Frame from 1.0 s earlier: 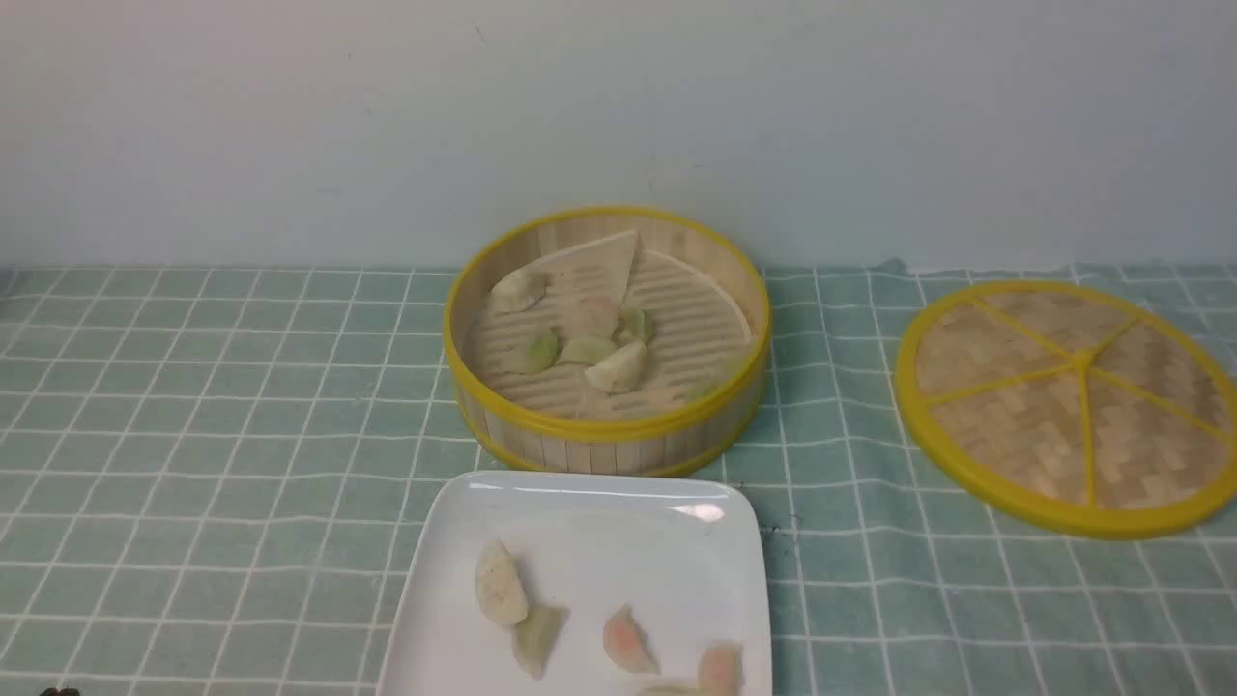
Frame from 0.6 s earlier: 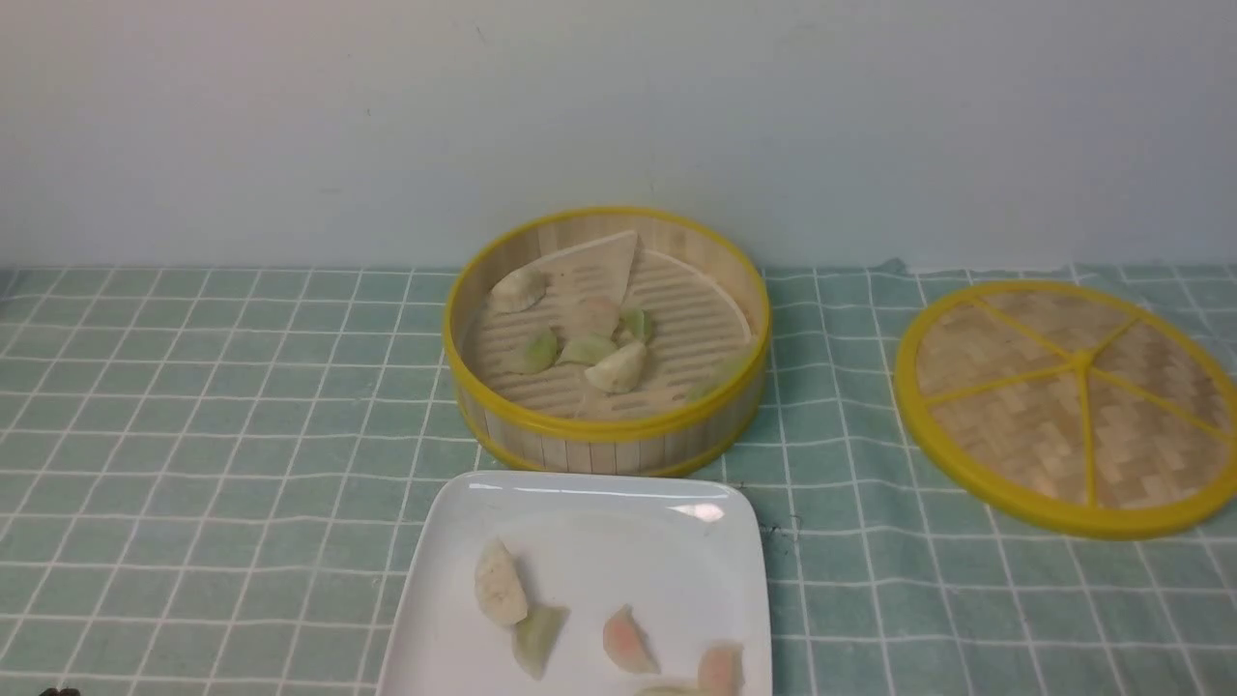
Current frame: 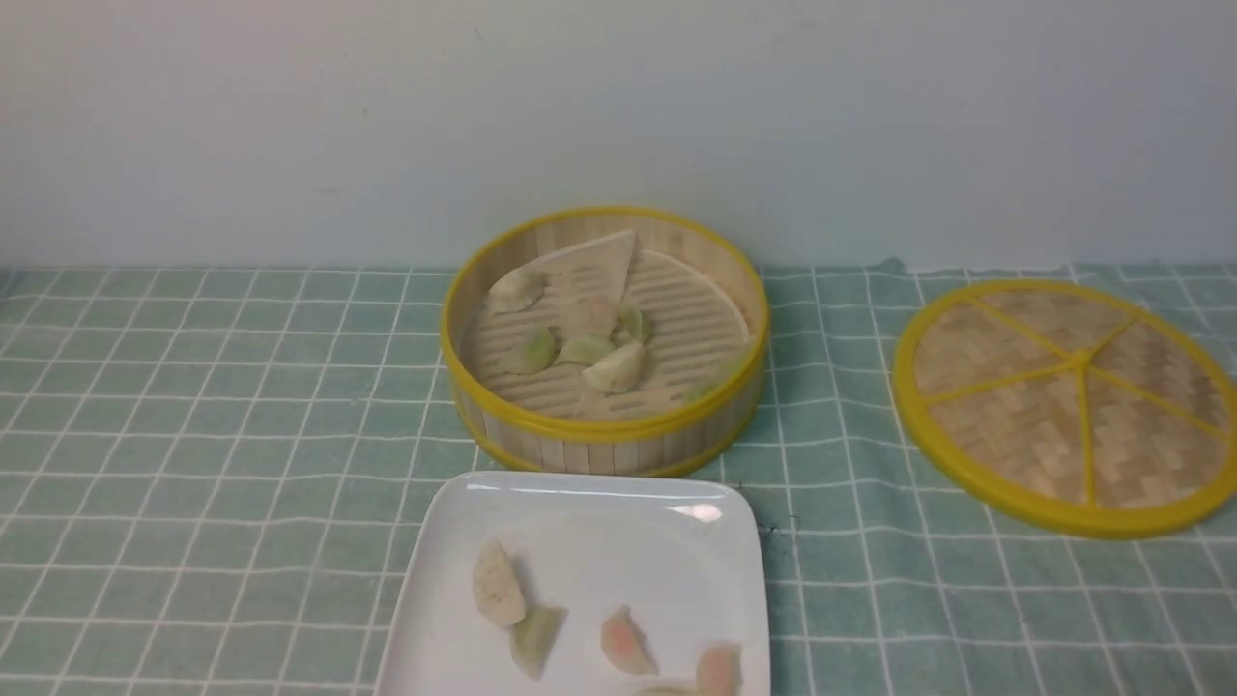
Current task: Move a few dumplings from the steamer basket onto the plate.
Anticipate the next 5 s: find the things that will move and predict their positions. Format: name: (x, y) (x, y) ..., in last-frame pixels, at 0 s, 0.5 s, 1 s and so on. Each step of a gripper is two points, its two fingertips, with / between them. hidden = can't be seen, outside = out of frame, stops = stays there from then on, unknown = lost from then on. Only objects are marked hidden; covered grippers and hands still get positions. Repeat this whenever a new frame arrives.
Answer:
green dumpling: (537, 350) (537, 350) (537, 350) hidden hidden (470, 201) (439, 378) (515, 529) (532, 552) stops
robot's left gripper: outside (115, 326)/(115, 326) (479, 312)/(479, 312) (514, 338)/(532, 349) (510, 345)/(549, 371) (496, 257)/(516, 266) (460, 424)/(484, 438) (569, 536)/(615, 569) (566, 367)/(572, 369) (251, 361)/(251, 361) outside

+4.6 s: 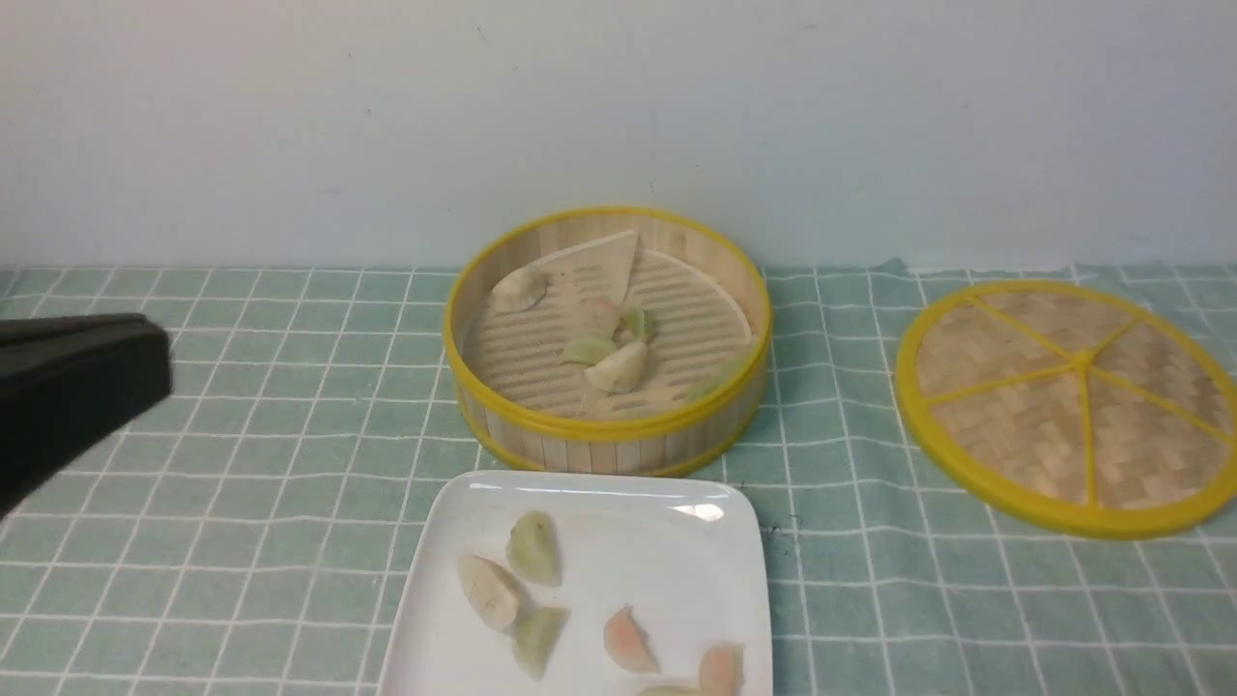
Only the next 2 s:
robot's left gripper: (163, 349)/(163, 349) outside outside stops

